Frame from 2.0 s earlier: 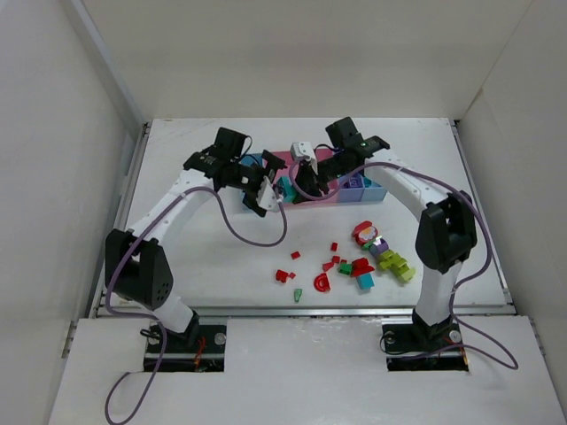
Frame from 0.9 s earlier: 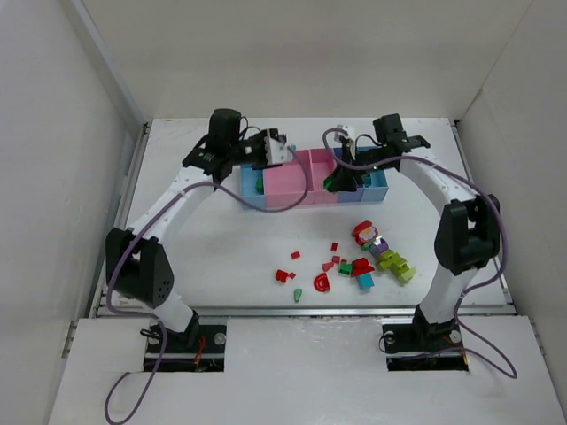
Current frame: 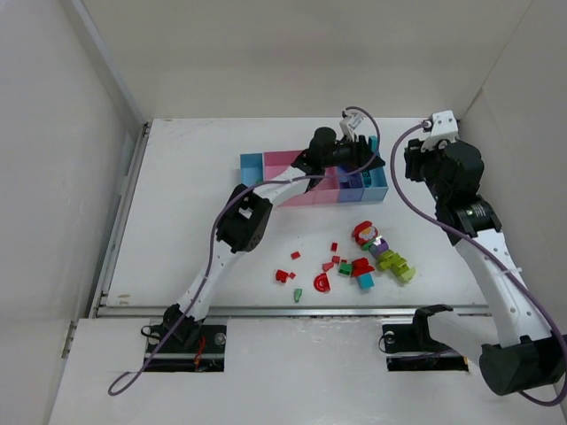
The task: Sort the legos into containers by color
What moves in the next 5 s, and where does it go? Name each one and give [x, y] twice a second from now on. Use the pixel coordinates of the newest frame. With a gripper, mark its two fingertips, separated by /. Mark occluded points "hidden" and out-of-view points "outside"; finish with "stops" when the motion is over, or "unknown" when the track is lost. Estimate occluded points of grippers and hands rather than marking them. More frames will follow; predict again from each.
teal lego brick: [373, 145] [378, 177] [374, 183] [374, 183] [374, 183] [374, 183] hidden hidden hidden hidden hidden
green lego brick: hidden hidden hidden [309, 170] [295, 178] [297, 186] [297, 191] [297, 192] [297, 191] [298, 188] [297, 182]
green lego brick: hidden hidden hidden [314, 168] [301, 176] [302, 185] [302, 190] [302, 191] [302, 192] hidden hidden
robot's left gripper: [378, 159]/[383, 161] [368, 155]/[382, 161] [329, 134]/[344, 145] [261, 151]/[277, 181] [271, 173]/[278, 206] [296, 173]/[296, 204] [298, 192]/[298, 203] stops
robot's right gripper: [406, 152]/[419, 149] [408, 155]/[421, 152] [368, 163]/[379, 157] [293, 180]/[291, 169] [300, 187]/[296, 176] [292, 199]/[292, 187] [295, 200]/[296, 188] [294, 202]/[295, 190] [294, 205]/[295, 189] [298, 222]/[300, 190] [300, 208]/[300, 196]

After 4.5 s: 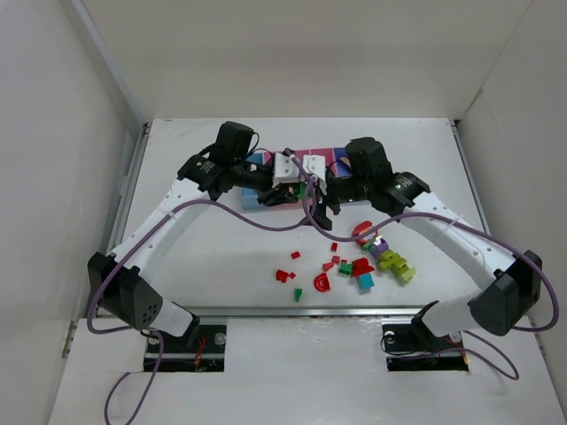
green lego brick: [298, 188] [297, 182] [296, 176] hidden [250, 190] stops
green lego brick: hidden hidden [330, 219] [311, 186] [298, 166] hidden hidden [249, 183] stops
robot's left gripper: [300, 189]/[299, 200] [300, 193]/[300, 204] [295, 176]/[298, 186] [259, 176]/[267, 181] [243, 176]/[262, 186] [206, 163]/[231, 165] [198, 174]/[223, 173] [199, 170]/[229, 170] [198, 169]/[233, 169] [199, 188]/[235, 190] [203, 193]/[239, 197]
robot's right gripper: [298, 222]/[300, 190] [300, 207]/[300, 196] [322, 229]/[324, 220] [305, 192]/[307, 183] [289, 175]/[291, 167] [248, 177]/[251, 170] [243, 183]/[257, 167] [249, 171]/[265, 153] [310, 142]/[341, 121] [275, 287]/[283, 266] [276, 282]/[283, 270]

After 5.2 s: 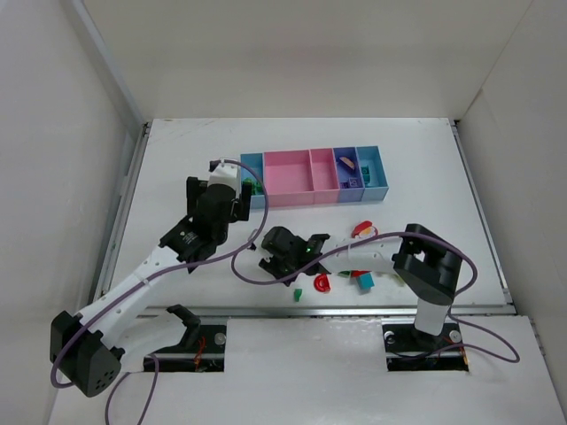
small red lego brick: hidden [295, 255] [295, 255] [295, 255] hidden hidden hidden [283, 184] stops
robot's right gripper: [278, 279]/[282, 273] [275, 205]/[281, 202] [275, 178]/[301, 172] [279, 226]/[302, 213] [292, 257]/[303, 250] [295, 252]/[301, 248] [287, 164]/[294, 163] [279, 176]/[300, 172] [277, 240]/[295, 227] [287, 269]/[298, 264] [285, 275]/[298, 271]

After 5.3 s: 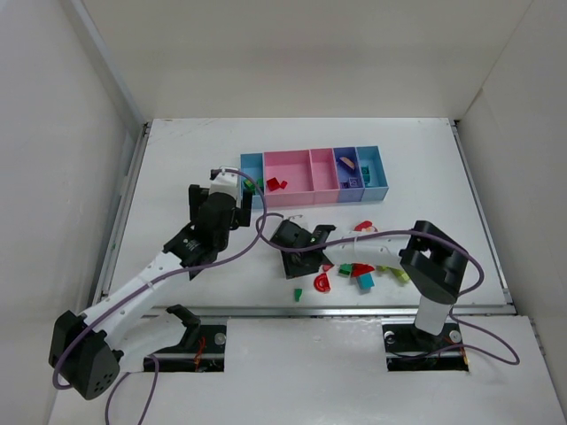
robot's right gripper: [290, 275]/[302, 273] [294, 273]/[295, 272] [295, 270]/[295, 270] [294, 265]/[294, 265] [292, 258]/[292, 258] [288, 229]/[288, 229] [288, 178]/[294, 177] [272, 238]/[292, 225] [285, 238]/[297, 227] [284, 239]/[293, 230] [278, 238]/[289, 232]

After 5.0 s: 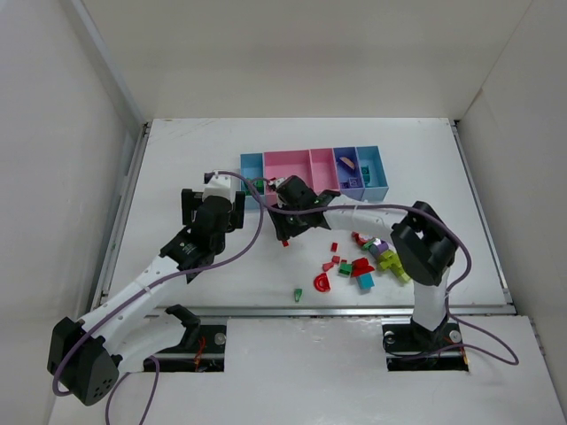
tiny red lego piece: [285, 243] hidden hidden hidden hidden hidden hidden hidden hidden [279, 186] [279, 186]
robot's right gripper: [278, 238]/[289, 232] [280, 248]/[292, 244] [285, 245]/[291, 243] [279, 242]/[289, 237] [280, 241]/[287, 237] [282, 244]/[288, 240] [283, 244]/[286, 242] [290, 244]/[293, 242] [289, 174]/[292, 174] [277, 173]/[302, 167] [281, 212]/[307, 201]

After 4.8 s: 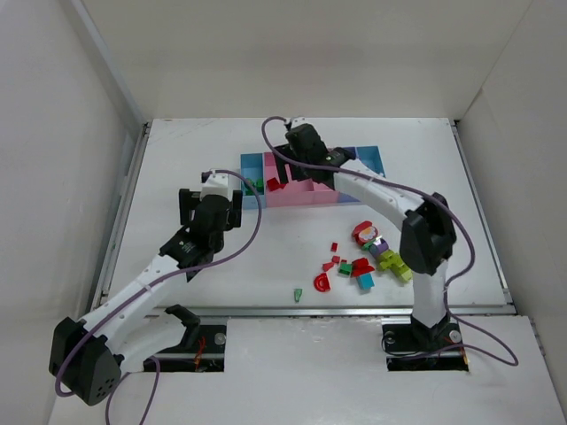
small green lego wedge: [298, 295] [298, 295] hidden hidden hidden hidden hidden [251, 186] stops
robot's left gripper: [193, 204]/[229, 205] [195, 216]/[228, 215] [196, 211]/[229, 209] [196, 213]/[229, 210] [190, 211]/[223, 207] [162, 218]/[193, 206] [148, 223]/[177, 208] [151, 222]/[180, 208] [162, 215]/[193, 205] [221, 209]/[248, 222] [235, 219]/[256, 237]
robot's right gripper: [282, 175]/[308, 167] [283, 284]/[308, 271] [289, 299]/[314, 289] [294, 296]/[301, 293] [288, 278]/[293, 276] [259, 173]/[264, 171] [243, 177]/[260, 170] [265, 172]/[286, 165] [321, 241]/[340, 239] stops

